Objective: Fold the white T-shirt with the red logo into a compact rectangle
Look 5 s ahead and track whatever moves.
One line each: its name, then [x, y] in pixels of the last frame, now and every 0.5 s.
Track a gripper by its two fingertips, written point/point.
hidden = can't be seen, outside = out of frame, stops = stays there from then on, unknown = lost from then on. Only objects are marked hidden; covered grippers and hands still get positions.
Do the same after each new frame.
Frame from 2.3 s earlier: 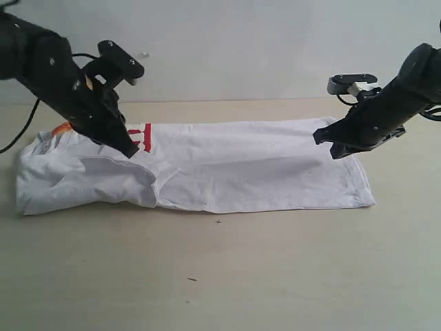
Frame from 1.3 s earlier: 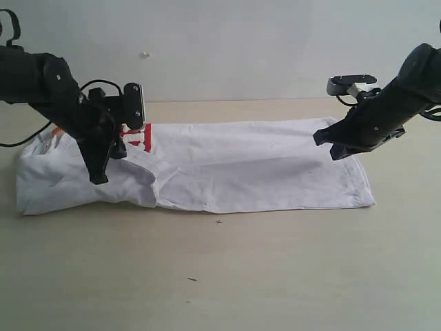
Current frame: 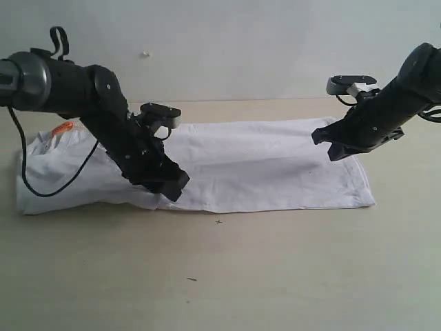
white T-shirt with red logo: [196, 167] [196, 167] [195, 165] [194, 163] [195, 162] [195, 162] [195, 161] [195, 161] [196, 162] [207, 160] [255, 163]
robot's left gripper: [163, 190]/[182, 199] [125, 162]/[132, 184] [132, 168]/[131, 190] [131, 158]/[131, 160] [146, 123]/[146, 138] [124, 118]/[138, 138] [18, 140]/[42, 131] [29, 163]/[53, 150] [51, 166]/[55, 164] [90, 93]/[94, 91] [270, 85]/[277, 85]
robot's right gripper: [331, 157]/[331, 157] [330, 157]/[331, 157] [331, 156]/[331, 156] [331, 155]/[331, 155] [331, 155]/[331, 155] [329, 156]/[332, 156] [323, 154]/[340, 153] [323, 154]/[340, 153] [323, 154]/[340, 153] [314, 120]/[340, 123] [307, 101]/[333, 109]

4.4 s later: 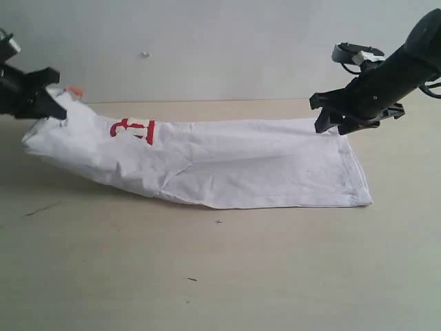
white T-shirt with red logo: [198, 159] [245, 163] [274, 165] [274, 165] [273, 165] [272, 165] [272, 165] [271, 164] [276, 160] [281, 156] [281, 156]
robot's left gripper: [68, 115]/[72, 113] [238, 70]/[243, 69] [252, 93]/[288, 93] [181, 95]/[214, 99] [175, 100]/[208, 104] [175, 103]/[208, 108] [172, 105]/[206, 110] [172, 106]/[205, 111] [174, 97]/[206, 104] [174, 110]/[203, 120] [202, 131]/[202, 131]
robot's right gripper: [314, 128]/[339, 130] [310, 100]/[335, 107] [315, 108]/[341, 114] [331, 158]/[358, 167] [328, 170]/[347, 177] [330, 165]/[355, 172] [323, 177]/[348, 186] [328, 179]/[331, 180] [335, 104]/[339, 104] [359, 137]/[379, 138] [293, 144]/[293, 144]

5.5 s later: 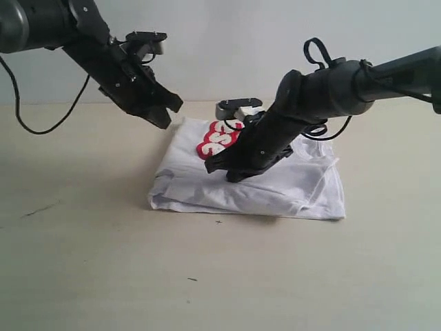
white T-shirt with red logo: [251, 172] [247, 173] [237, 179] [237, 179] [230, 187] [225, 194] [225, 194] [225, 193] [225, 192] [225, 192] [232, 185]
robot's left gripper: [171, 126]/[172, 126] [188, 181]/[188, 181] [171, 179]/[171, 179] [183, 194]/[183, 194] [164, 209]/[165, 210] [151, 181]/[152, 182] [150, 172]/[150, 172] [151, 152]/[151, 153] stops
robot's right gripper: [230, 182]/[230, 182] [228, 158]/[237, 157] [256, 163]/[267, 162] [263, 176]/[263, 176] [252, 187]/[252, 187] [248, 172]/[248, 172] [257, 169]/[257, 169] [255, 156]/[265, 154] [290, 163]/[316, 162] [282, 168]/[293, 167] [286, 121]/[289, 121]

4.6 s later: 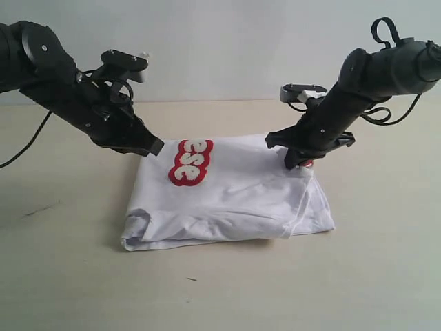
white T-shirt with red logo: [225, 192] [234, 182] [243, 172] [249, 176] stops
robot's left gripper: [151, 151]/[152, 151] [152, 151]/[152, 151] [149, 151]/[149, 152] [132, 146]/[133, 146] [120, 123]/[120, 124] [39, 67]/[40, 67] outside outside outside outside outside
robot's right gripper: [286, 164]/[289, 164] [285, 121]/[289, 121] [296, 97]/[298, 97] [310, 82]/[325, 79] [335, 87]/[335, 87] [390, 27]/[391, 27] outside outside outside outside outside

